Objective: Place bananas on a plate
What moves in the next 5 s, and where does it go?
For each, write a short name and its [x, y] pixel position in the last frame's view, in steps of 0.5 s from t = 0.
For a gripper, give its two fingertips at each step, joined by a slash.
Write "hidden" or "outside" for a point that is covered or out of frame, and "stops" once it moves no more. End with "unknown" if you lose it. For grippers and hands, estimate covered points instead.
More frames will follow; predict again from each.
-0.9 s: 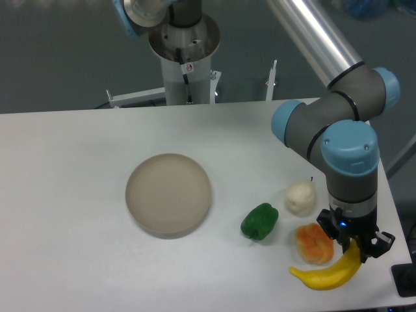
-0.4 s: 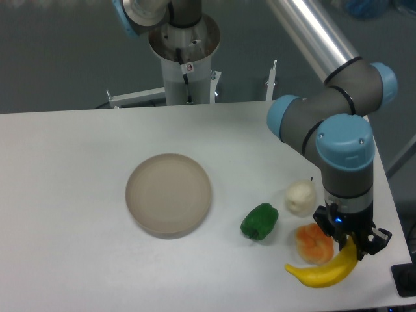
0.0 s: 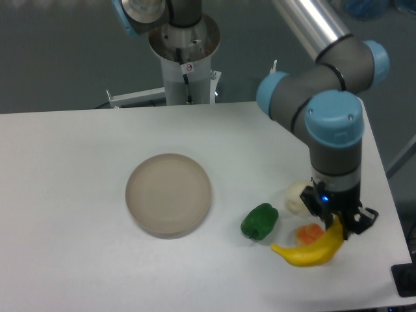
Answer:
yellow banana: [315, 251] [281, 217] [228, 192] [188, 199] [170, 204] [168, 205] [169, 204] stops
gripper: [346, 236]/[331, 229] [312, 199]/[297, 194] [252, 168]/[238, 164] [204, 172]/[191, 170] [189, 185]/[177, 182] [188, 185]/[176, 182] [188, 186]/[176, 183] [191, 188]/[174, 184] [214, 193]/[179, 187] [278, 203]/[239, 198] [324, 200]/[283, 191]

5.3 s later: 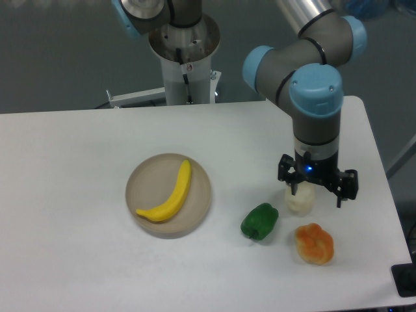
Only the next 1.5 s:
gripper: [338, 203]/[297, 191] [352, 208]/[310, 195] [354, 211]/[312, 198] [354, 212]/[311, 199]

